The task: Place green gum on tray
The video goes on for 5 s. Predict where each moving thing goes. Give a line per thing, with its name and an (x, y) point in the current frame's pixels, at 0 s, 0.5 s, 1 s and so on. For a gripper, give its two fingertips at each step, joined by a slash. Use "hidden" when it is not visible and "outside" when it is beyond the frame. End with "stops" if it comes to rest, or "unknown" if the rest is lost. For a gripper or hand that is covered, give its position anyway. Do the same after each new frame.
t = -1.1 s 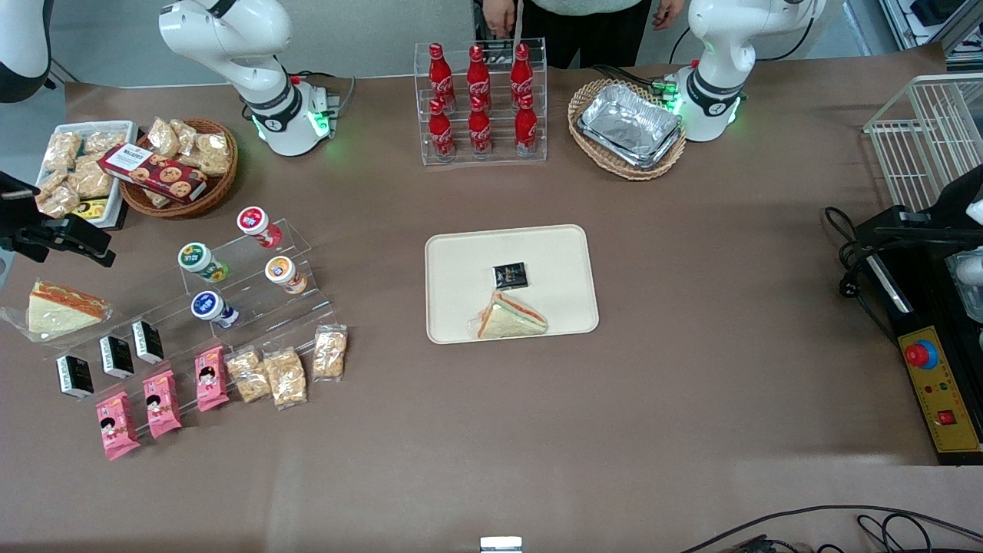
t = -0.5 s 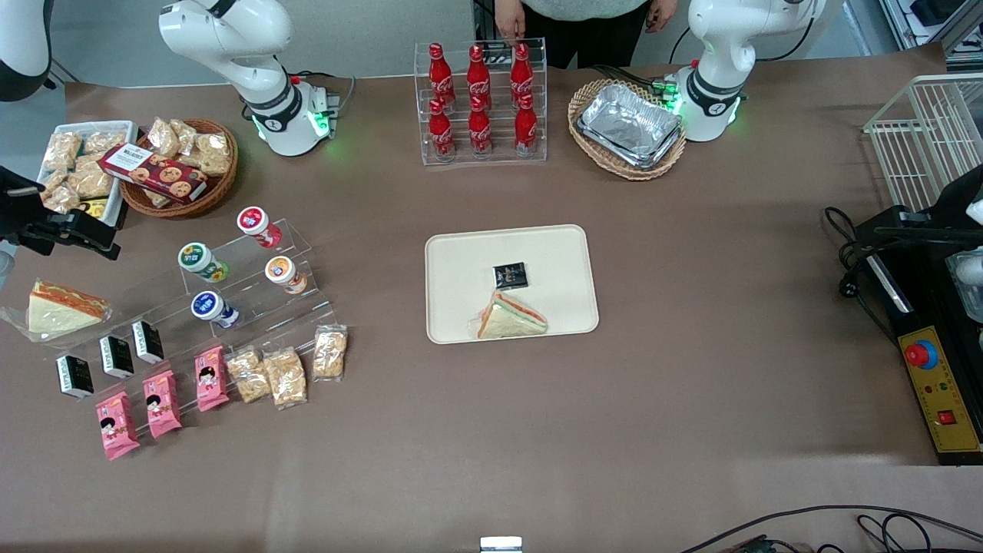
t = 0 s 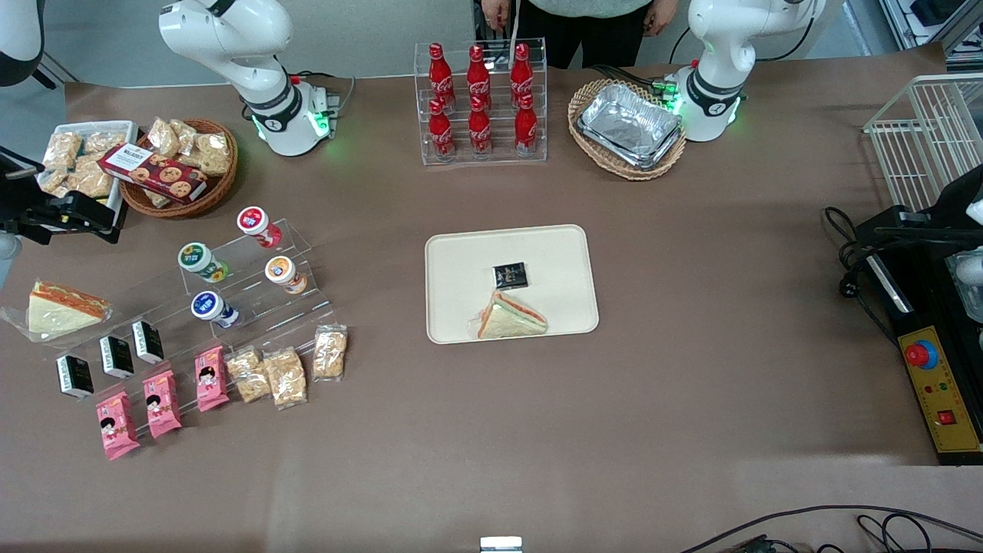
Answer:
green gum bottle: (201, 261) (201, 261) (201, 261) (201, 261) (201, 261) (201, 261) (201, 261) (201, 261) (204, 264) (195, 260) (205, 238)
gripper: (54, 239)/(115, 238) (64, 239)/(122, 237) (69, 240)/(125, 237) (103, 227)/(154, 223) (126, 238)/(173, 235) (152, 250)/(196, 248) (172, 256)/(214, 254) (181, 257)/(221, 255) (192, 258)/(217, 257) (185, 259)/(212, 258) (162, 224)/(193, 222)

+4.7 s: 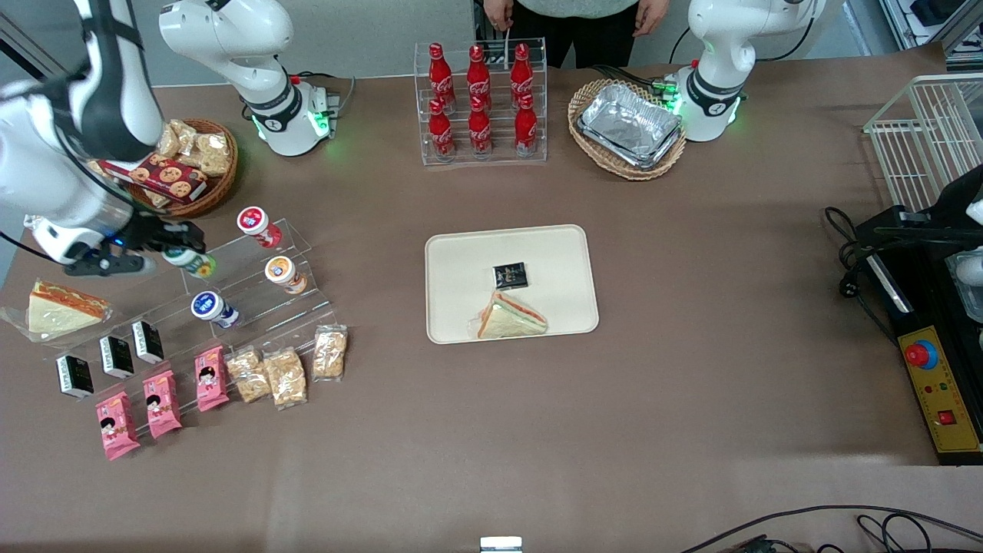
green gum bottle: (191, 258) (210, 230) hidden hidden hidden hidden hidden hidden hidden (455, 246) (455, 246)
gripper: (173, 250)/(200, 248) (199, 219)/(231, 217) (352, 224)/(381, 228) (430, 247)/(456, 250) (444, 242)/(468, 244) (448, 240)/(471, 242) (440, 238)/(478, 242) (420, 238)/(462, 242) (299, 279)/(348, 283) (157, 302)/(211, 301) (93, 281)/(153, 277)

